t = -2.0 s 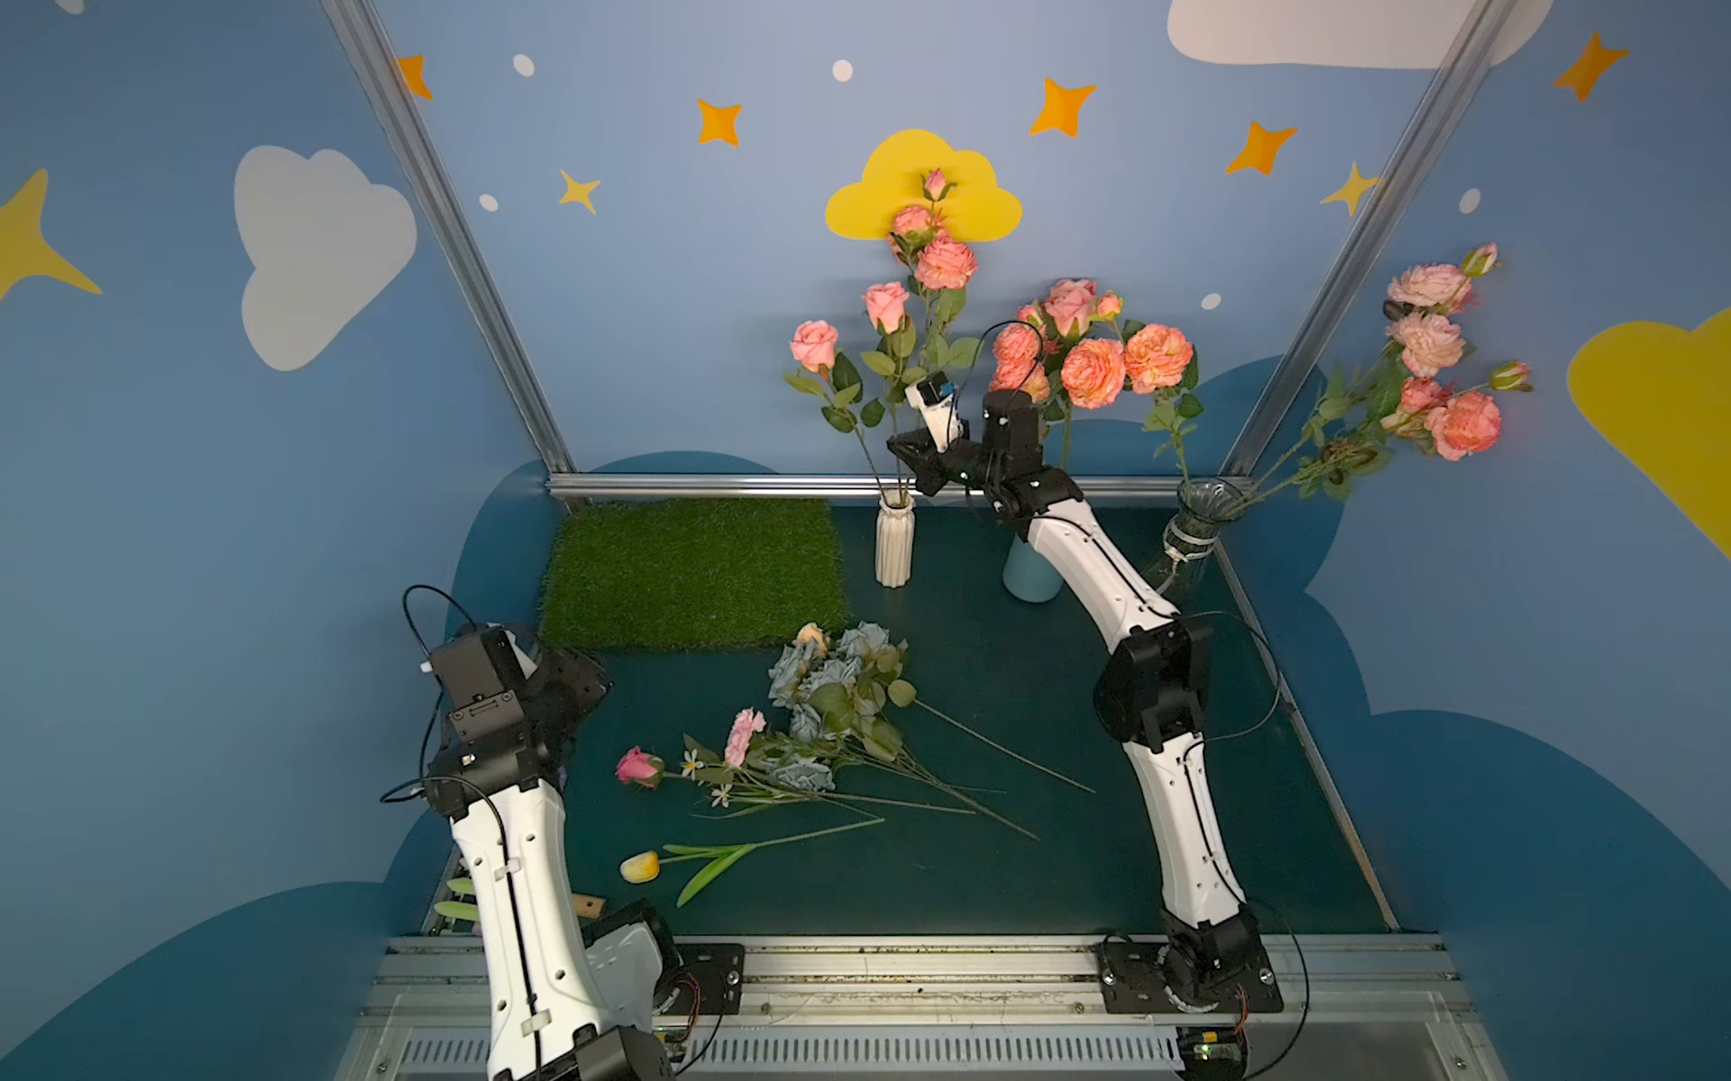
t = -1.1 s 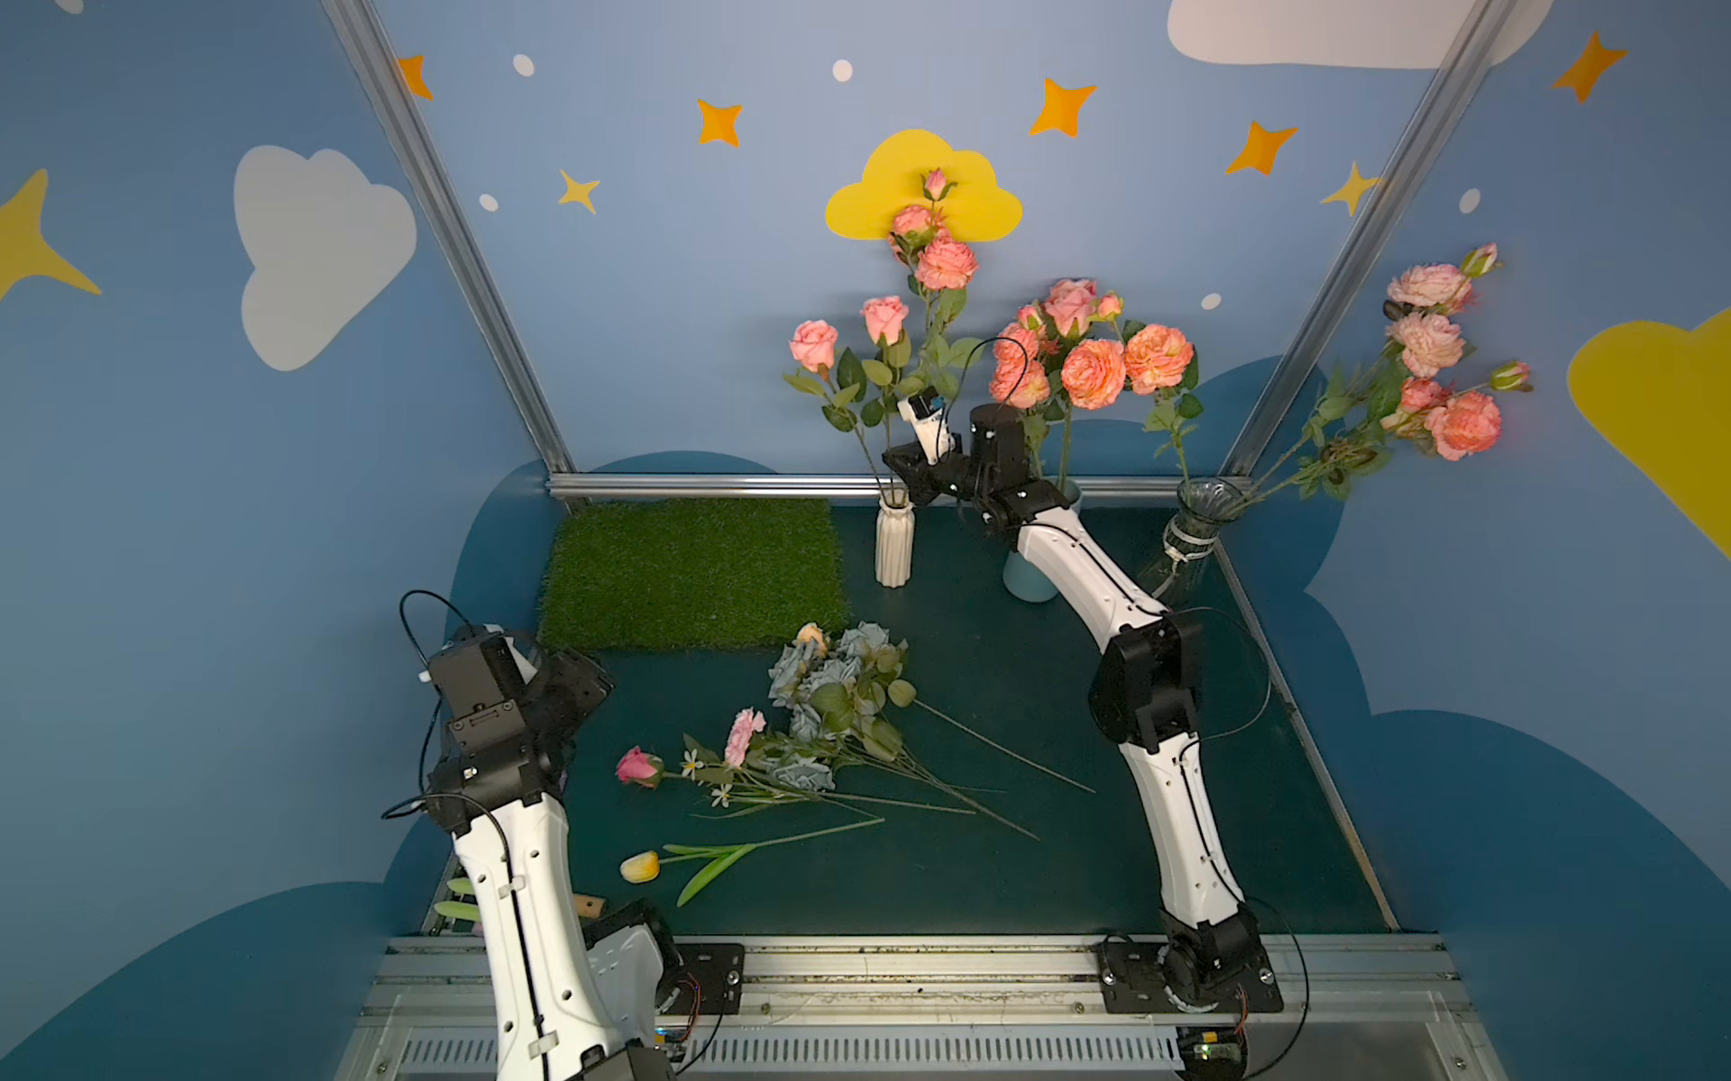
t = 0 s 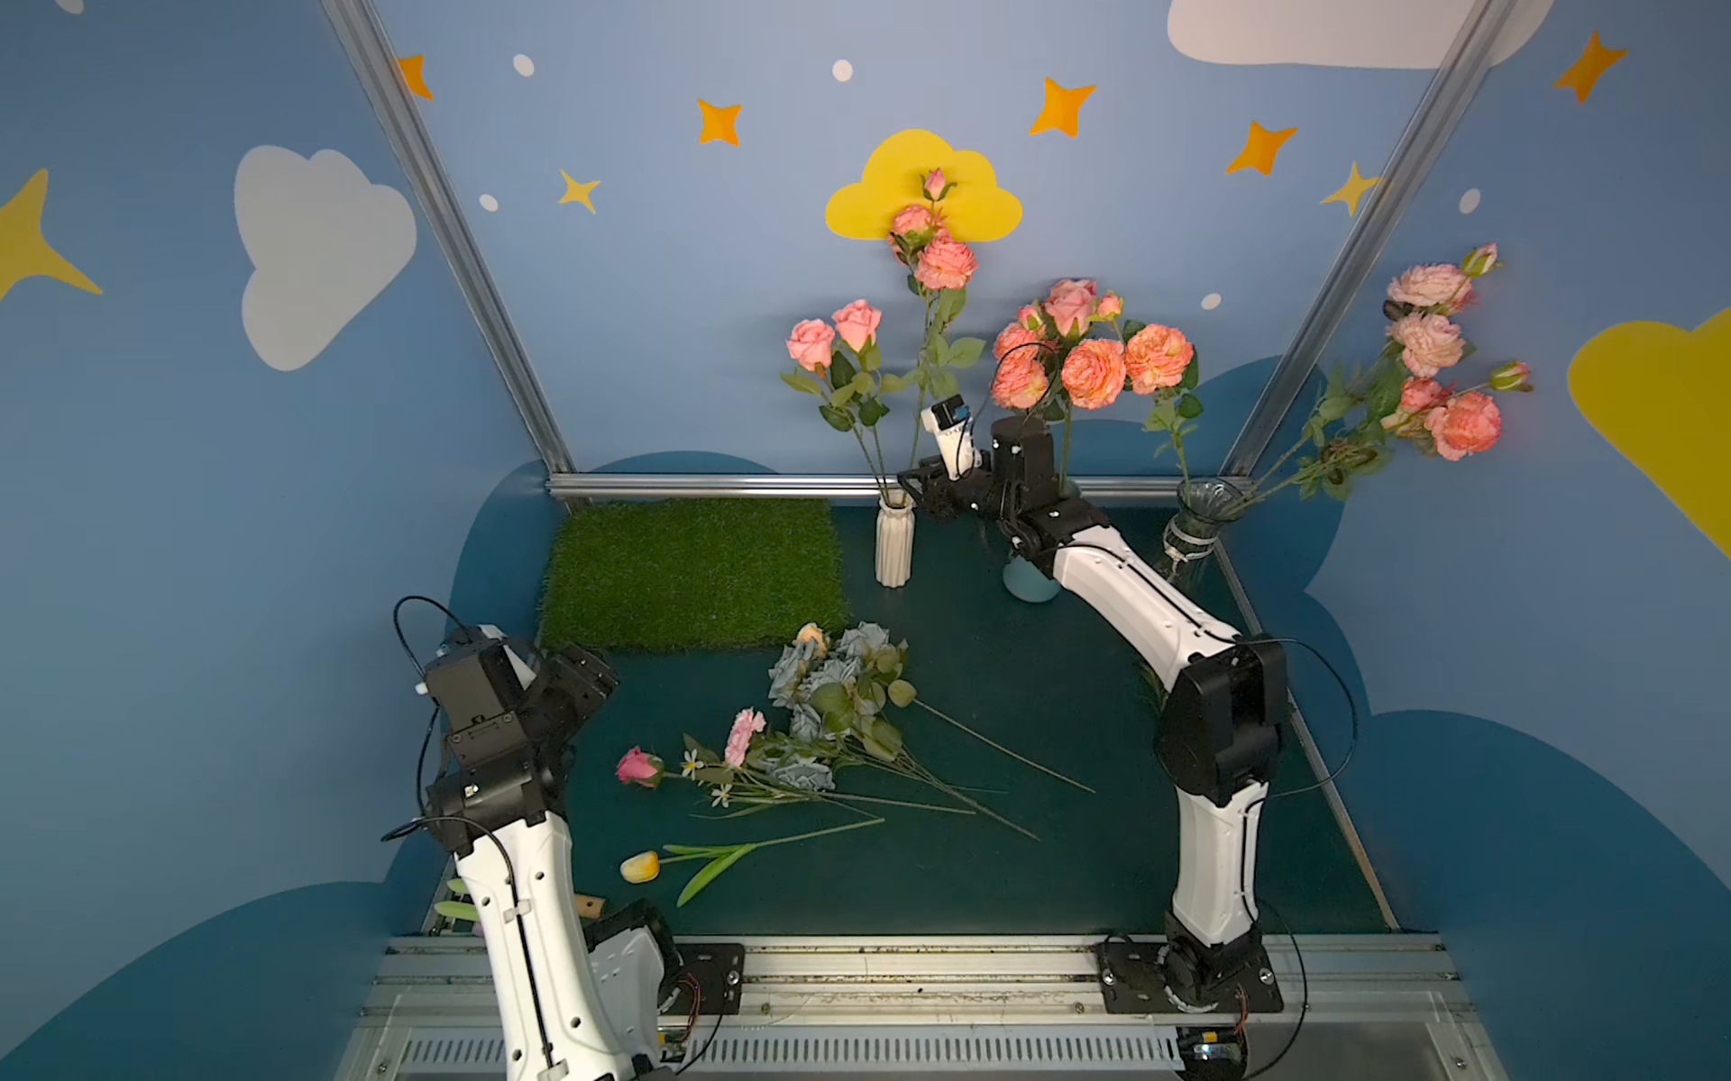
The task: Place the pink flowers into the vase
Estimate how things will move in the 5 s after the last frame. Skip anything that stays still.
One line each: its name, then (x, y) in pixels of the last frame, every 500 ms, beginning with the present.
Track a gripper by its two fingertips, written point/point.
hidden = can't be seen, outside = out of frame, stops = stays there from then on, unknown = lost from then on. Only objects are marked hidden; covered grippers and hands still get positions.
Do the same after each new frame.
left gripper: (611, 676)/(603, 659) (616, 671)/(596, 647) (609, 672)/(584, 646) (604, 670)/(576, 643) (642, 683)/(617, 653) (704, 702)/(689, 671) (731, 714)/(725, 685) (745, 717)/(739, 689) (746, 710)/(741, 683) (741, 702)/(737, 675) (736, 695)/(733, 668)
right gripper: (898, 484)/(914, 465) (921, 545)/(929, 523) (991, 610)/(997, 581) (1057, 669)/(1064, 634) (1074, 703)/(1081, 664) (1067, 712)/(1071, 672) (1072, 715)/(1075, 675) (1072, 716)/(1074, 676) (1086, 717)/(1092, 680) (1107, 718)/(1117, 686) (1128, 719)/(1141, 692)

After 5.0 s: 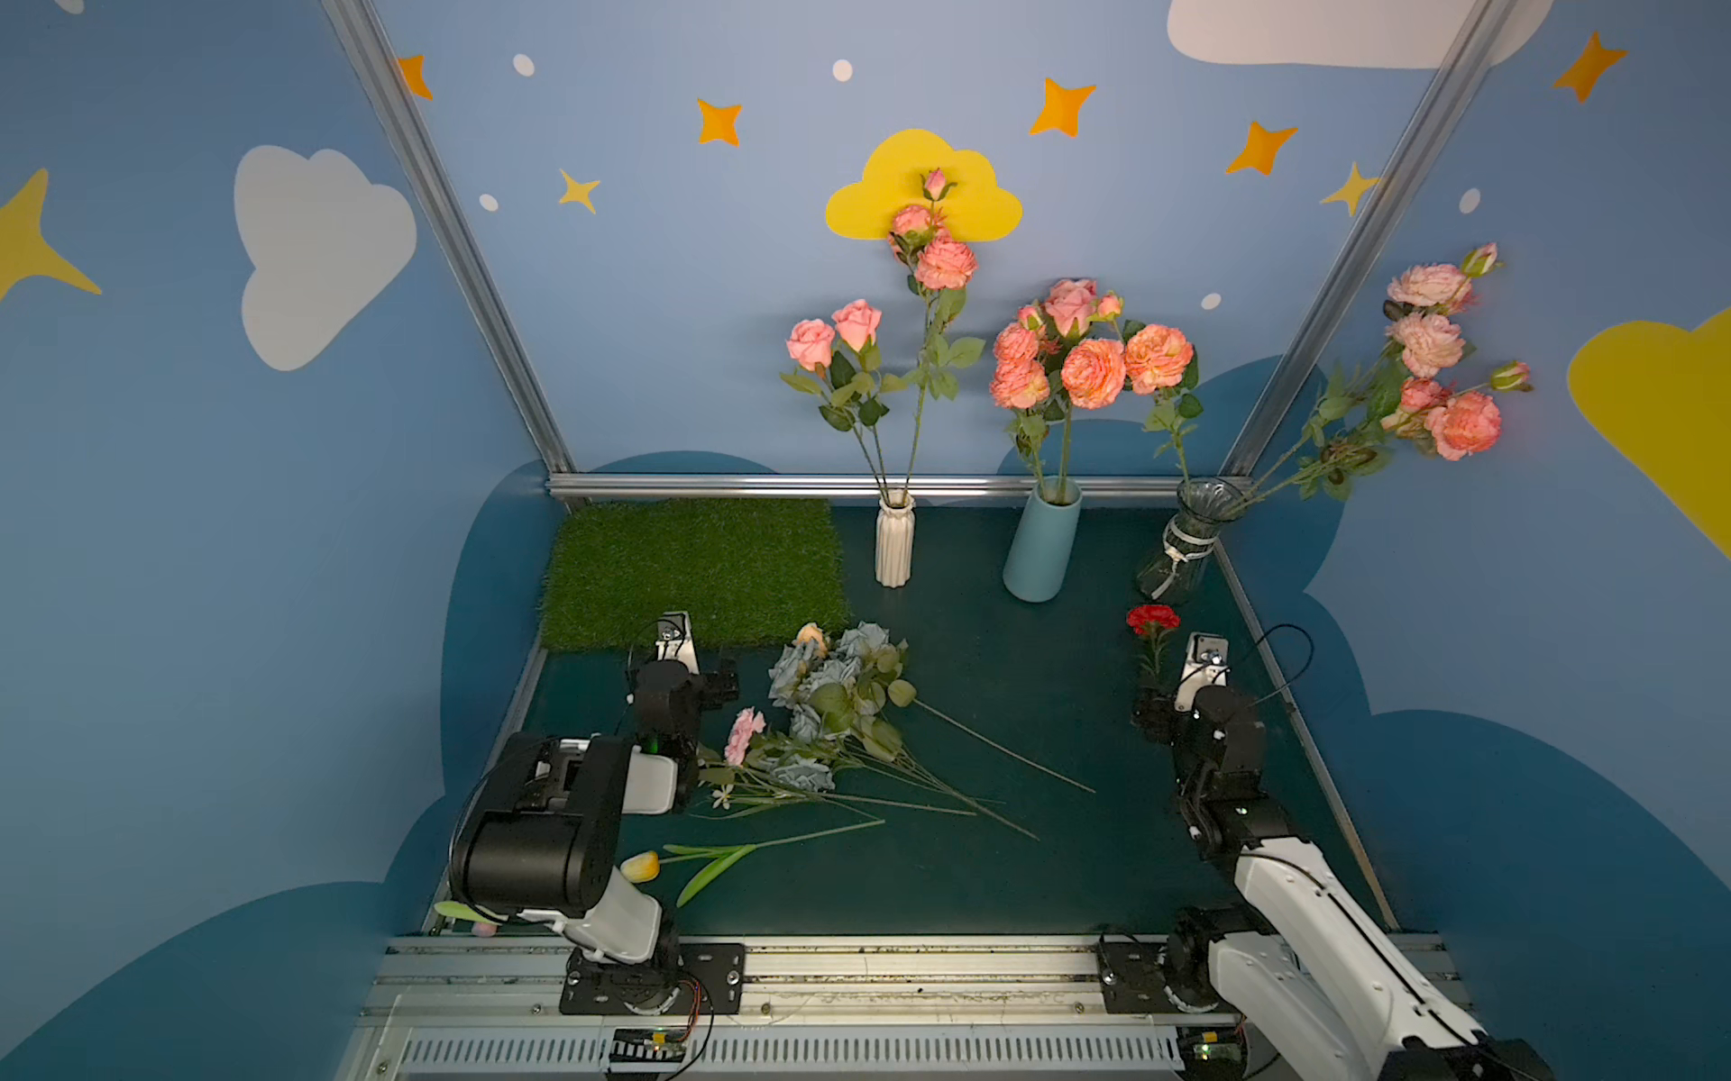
right gripper: (1131, 719)/(1144, 692) (1117, 716)/(1128, 688) (1104, 713)/(1112, 684) (1095, 692)/(1098, 662) stops

